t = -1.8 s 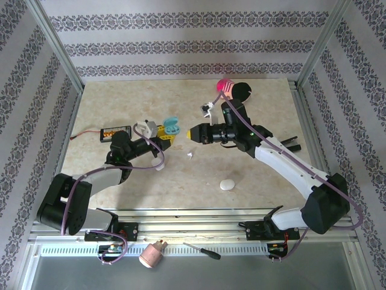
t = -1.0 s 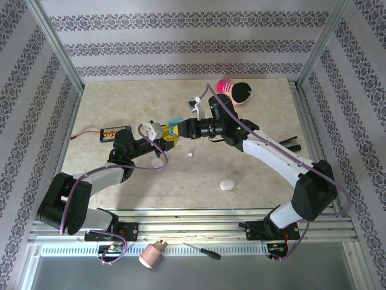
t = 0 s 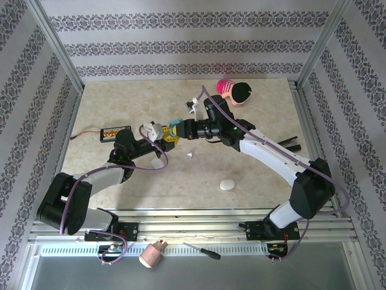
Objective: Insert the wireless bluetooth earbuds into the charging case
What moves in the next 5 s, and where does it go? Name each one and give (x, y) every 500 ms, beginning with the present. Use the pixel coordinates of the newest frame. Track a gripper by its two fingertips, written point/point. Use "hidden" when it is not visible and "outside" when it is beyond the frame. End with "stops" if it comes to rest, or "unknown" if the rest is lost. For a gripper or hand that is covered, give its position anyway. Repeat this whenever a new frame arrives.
blue charging case: (176, 127) (176, 128) (176, 129) (176, 132) (176, 129) (176, 125) (178, 123) (185, 124) (191, 125) (195, 126) (195, 126)
robot's left gripper: (175, 131)/(178, 137) (175, 132)/(178, 137) (175, 132)/(178, 138) (174, 134)/(177, 140) (173, 131)/(176, 137) (174, 126)/(178, 132) (176, 121)/(179, 127) (178, 123)/(181, 130) (169, 127)/(179, 143) (158, 136)/(174, 151) (150, 140)/(168, 148)
robot's right gripper: (174, 131)/(176, 131) (172, 133)/(177, 133) (175, 130)/(183, 129) (177, 117)/(186, 117) (179, 124)/(189, 124) (178, 126)/(184, 131) (178, 123)/(181, 127) (179, 123)/(181, 125) (193, 123)/(195, 125) (193, 124)/(197, 125) (193, 122)/(202, 127)

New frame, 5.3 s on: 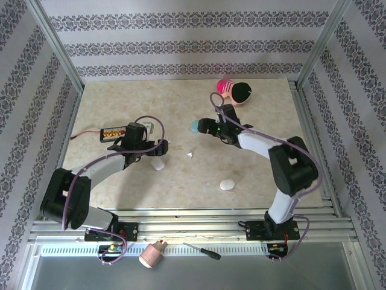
white charging case: (158, 164) (158, 164) (160, 166) (161, 167) (160, 167) (160, 167) (166, 162) (175, 153) (179, 153) stops
robot's left gripper: (145, 144)/(164, 145) (152, 152)/(166, 149) (156, 161)/(170, 157) (145, 163)/(159, 155) (133, 160)/(147, 150) (133, 162)/(147, 152) (135, 152)/(150, 144) (160, 147)/(169, 153) (175, 150)/(179, 161) (181, 149)/(183, 157) (183, 151)/(183, 154)
robot's right gripper: (201, 125)/(215, 129) (189, 156)/(203, 148) (183, 162)/(196, 152) (174, 176)/(182, 160) (162, 174)/(168, 158) (162, 172)/(164, 165) (169, 170)/(171, 162) (181, 157)/(182, 148) (187, 155)/(187, 146) stops

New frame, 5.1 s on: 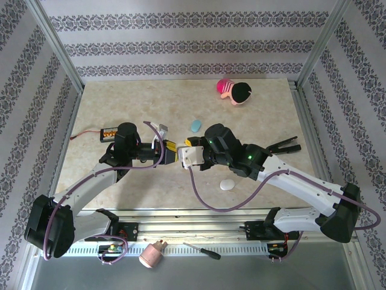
white charging case: (179, 153) (179, 148) (179, 148) (179, 148) (178, 148) (177, 147) (181, 156) (173, 156) (169, 154) (166, 152) (166, 153)
robot's left gripper: (183, 151)/(183, 154) (180, 151)/(181, 155) (179, 149)/(180, 154) (178, 148)/(179, 153) (178, 149)/(179, 153) (177, 148)/(178, 152) (178, 157)/(178, 162) (171, 158)/(172, 162) (165, 153)/(167, 157) stops
robot's right gripper: (187, 154)/(187, 146) (186, 160)/(188, 139) (184, 150)/(190, 133) (182, 148)/(189, 131) (182, 150)/(188, 133) (184, 148)/(191, 133) (193, 135)/(206, 120) (206, 135)/(221, 131) (196, 143)/(204, 141) (187, 154)/(194, 152) (188, 155)/(193, 154)

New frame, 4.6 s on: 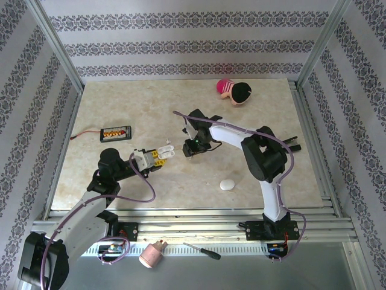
white earbud: (190, 156) (190, 156) (191, 156) (185, 152) (180, 148) (174, 144) (170, 147) stops
robot's right gripper: (187, 155)/(193, 153) (188, 155)/(193, 154) (189, 154)/(193, 153) (192, 145)/(194, 143) (182, 138)/(184, 135) (177, 141)/(179, 138) (173, 144)/(174, 141) (172, 147)/(173, 143) (171, 155)/(175, 143) (193, 134)/(203, 122) (209, 132)/(221, 131)

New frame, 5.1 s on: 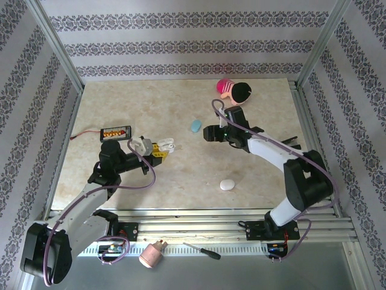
white charging case: (166, 145) (159, 142) (152, 139) (147, 137) stops
white earbud: (167, 147) (160, 144) (154, 141) (148, 138) stops
robot's left gripper: (165, 149)/(166, 152) (147, 139)/(150, 142) stops
robot's right gripper: (205, 133)/(218, 132) (173, 136)/(183, 133) (164, 137)/(170, 135) (168, 140)/(170, 138) (177, 151)/(181, 149) (181, 153)/(187, 149) (180, 154)/(187, 149) (178, 158)/(184, 154) (183, 161)/(188, 158) (183, 162)/(189, 158) (182, 159)/(187, 156)

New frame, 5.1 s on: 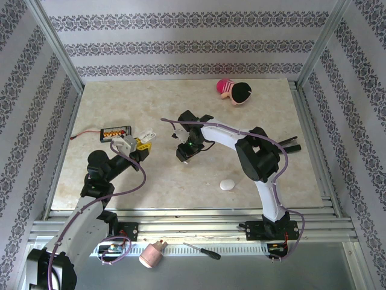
white earbud: (185, 162) (186, 162) (185, 164) (185, 164) (185, 159) (183, 143) (172, 139) (160, 139) (152, 138) hidden hidden
robot's left gripper: (147, 140)/(149, 143) (147, 140)/(149, 143) (147, 140)/(150, 143) (147, 141)/(150, 143) (148, 141)/(151, 144) (150, 143)/(152, 145) (153, 145)/(155, 148) stops
robot's right gripper: (181, 159)/(187, 156) (179, 160)/(184, 157) (183, 161)/(187, 158) (183, 162)/(187, 159) (187, 157)/(189, 155) (186, 142)/(188, 140) (169, 134)/(171, 131) (159, 133)/(161, 130) (152, 138)/(154, 135) (151, 141)/(152, 138) (151, 143)/(153, 136)

